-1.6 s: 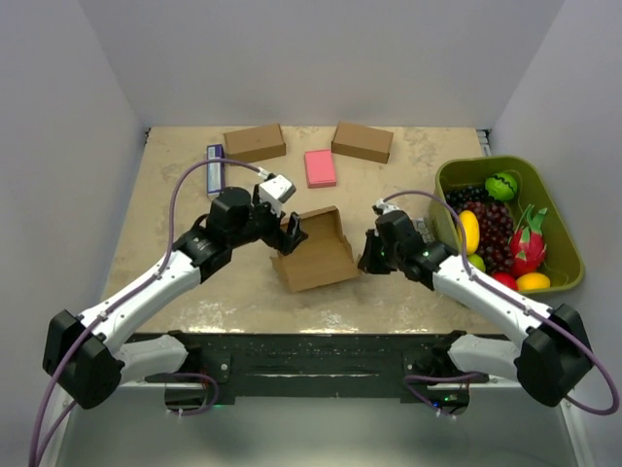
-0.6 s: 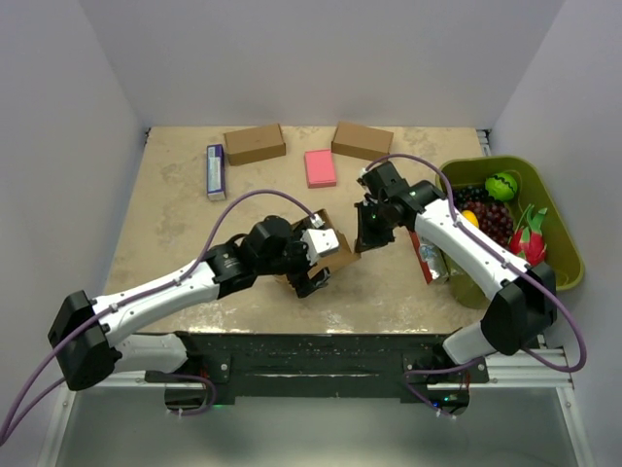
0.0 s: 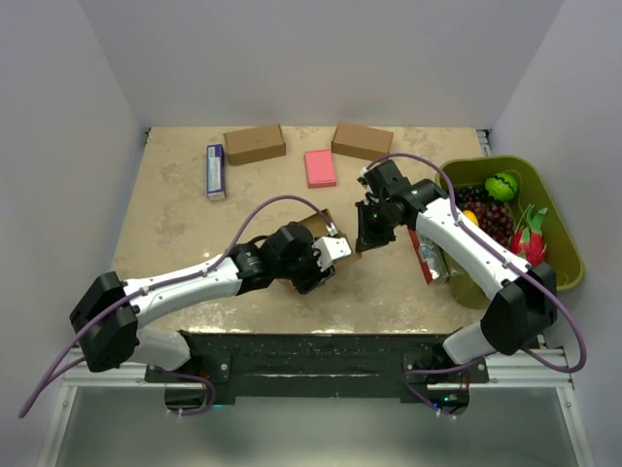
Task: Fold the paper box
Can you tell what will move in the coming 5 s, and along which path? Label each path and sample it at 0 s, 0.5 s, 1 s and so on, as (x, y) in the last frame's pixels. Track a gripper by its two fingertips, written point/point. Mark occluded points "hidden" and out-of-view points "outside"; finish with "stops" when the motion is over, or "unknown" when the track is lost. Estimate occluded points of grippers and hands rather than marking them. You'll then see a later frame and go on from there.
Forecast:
brown cardboard box with folding lid: (317, 250) (314, 247) (306, 240) (299, 233) (299, 233) (299, 233) (300, 231) (301, 227) (306, 228) (312, 237) (313, 240)
robot's left gripper: (318, 268)/(324, 282) (316, 266)/(319, 271) (308, 217)/(313, 219) (310, 206)/(316, 205) (271, 186)/(293, 185) (229, 178)/(260, 182) (222, 179)/(254, 184) (221, 178)/(254, 184) (231, 181)/(262, 190) (242, 183)/(269, 195) (249, 187)/(274, 202)
robot's right gripper: (358, 249)/(360, 249) (350, 242)/(375, 242) (370, 211)/(402, 214) (360, 255)/(386, 256) (326, 258)/(353, 259) (310, 209)/(336, 220) (302, 209)/(327, 217) (320, 224)/(322, 224) (328, 203)/(328, 203) (320, 214)/(320, 214) (318, 208)/(335, 186)

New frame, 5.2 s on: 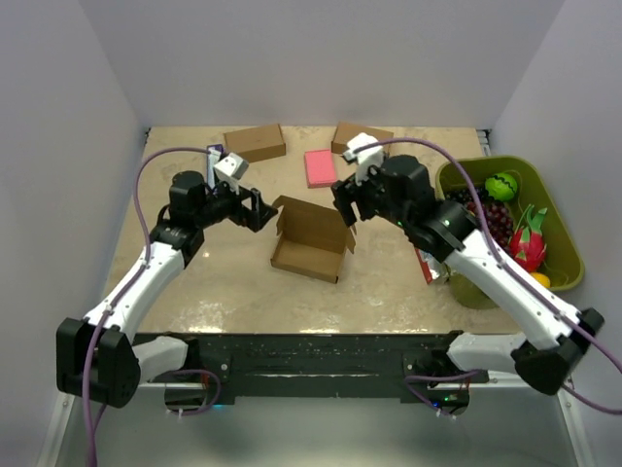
brown cardboard box with folding lid: (313, 240) (313, 240) (313, 241) (315, 241) (321, 236) (330, 235) (335, 242) (343, 255) (344, 263) (341, 270) (334, 271)
robot's left gripper: (252, 193)/(276, 209) (266, 213)/(286, 228) (269, 215)/(283, 224) (281, 221)/(281, 221) (291, 218)/(291, 218) (303, 222)/(303, 222) (307, 234)/(307, 234) (311, 245)/(311, 245) (310, 248)/(310, 248) (310, 252)/(310, 252) (287, 269)/(307, 278)
robot's right gripper: (335, 202)/(360, 182) (348, 245)/(370, 236) (346, 241)/(363, 236) (351, 237)/(353, 237) (358, 225)/(359, 225) (366, 221)/(367, 221) (369, 232)/(370, 232) (365, 232)/(385, 233) (369, 234)/(388, 233) (344, 241)/(357, 241) (344, 270)/(354, 272)

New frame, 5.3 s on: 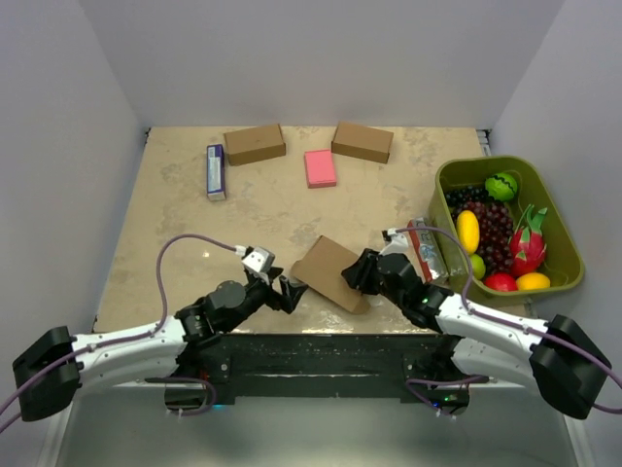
robot's left gripper: (282, 268)/(306, 283) (295, 239)/(321, 251) (270, 231)/(296, 239) (260, 226)/(284, 231) (252, 208)/(277, 216) (251, 210)/(276, 220) (250, 210)/(274, 222) (250, 211)/(274, 223) (255, 216)/(278, 226) (282, 205)/(305, 216) (284, 213)/(306, 224)
robot's right gripper: (342, 272)/(353, 274) (342, 267)/(363, 265) (326, 270)/(353, 254) (314, 290)/(339, 266) (316, 288)/(339, 266) (328, 272)/(334, 265) (327, 271)/(328, 270) (320, 275)/(326, 268) (298, 278)/(326, 252) (356, 249)/(387, 254) (363, 275)/(385, 288)

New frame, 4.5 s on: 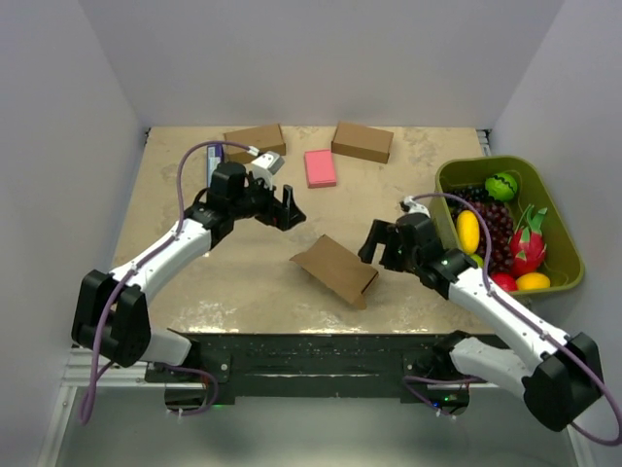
brown cardboard box with folding lid: (336, 270) (335, 272) (333, 274) (330, 277) (330, 279) (330, 280) (331, 278) (332, 276) (322, 282) (315, 290) (315, 289)
robot's left gripper: (282, 205)/(305, 216) (284, 213)/(306, 224) (288, 215)/(309, 227) (291, 234)/(309, 246) (287, 235)/(303, 243) (295, 264)/(308, 264) (305, 270)/(312, 269) (305, 278)/(311, 273) (290, 295)/(294, 283) (286, 301)/(288, 288) (285, 301)/(286, 287)
robot's right gripper: (359, 253)/(389, 259) (362, 276)/(384, 289) (364, 282)/(374, 290) (367, 282)/(367, 282) (368, 284)/(368, 285) (367, 285)/(368, 285) (368, 284)/(368, 285) (353, 251)/(378, 253) (306, 304)/(326, 271) (308, 322)/(322, 286) (319, 304)/(330, 281)

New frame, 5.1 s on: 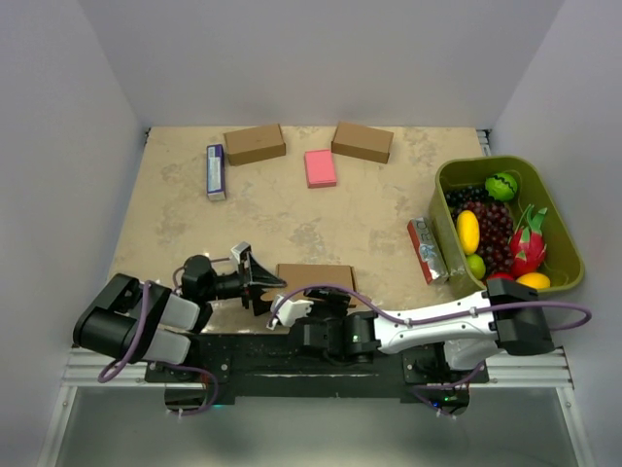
brown cardboard box with folding lid: (315, 288) (319, 286) (314, 266) (313, 264) stops
robot's left gripper: (286, 301)/(286, 283) (269, 270)/(272, 256) (243, 239)/(260, 236) (251, 231)/(274, 245) (262, 235)/(277, 245) (272, 245)/(274, 246) (275, 246)/(276, 246) (274, 242)/(275, 242) (276, 240)/(276, 240) (279, 235)/(279, 236) (280, 230)/(280, 230)
robot's right gripper: (321, 303)/(330, 284) (327, 301)/(335, 283) (318, 282)/(326, 265) (316, 277)/(323, 261) (316, 278)/(322, 261) (316, 278)/(322, 261) (316, 278)/(322, 261) (314, 276)/(320, 260) stops

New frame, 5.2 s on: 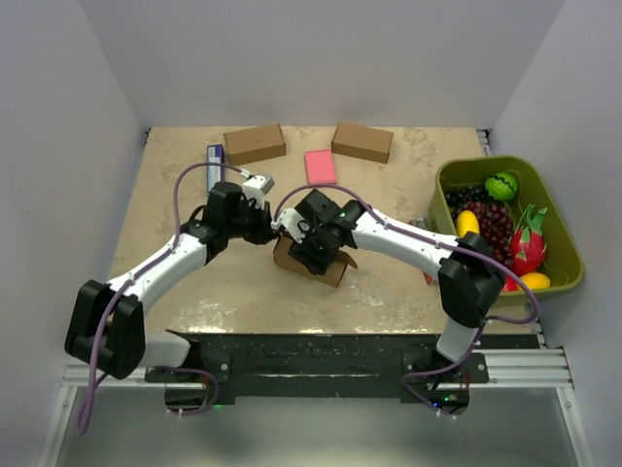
robot's left gripper: (280, 232)/(280, 233) (277, 238)/(278, 238) (275, 241)/(281, 242) (259, 226)/(277, 233) (268, 228)/(280, 233) (267, 220)/(277, 223) (268, 222)/(282, 226) (273, 227)/(278, 228) (278, 229)/(278, 229) stops

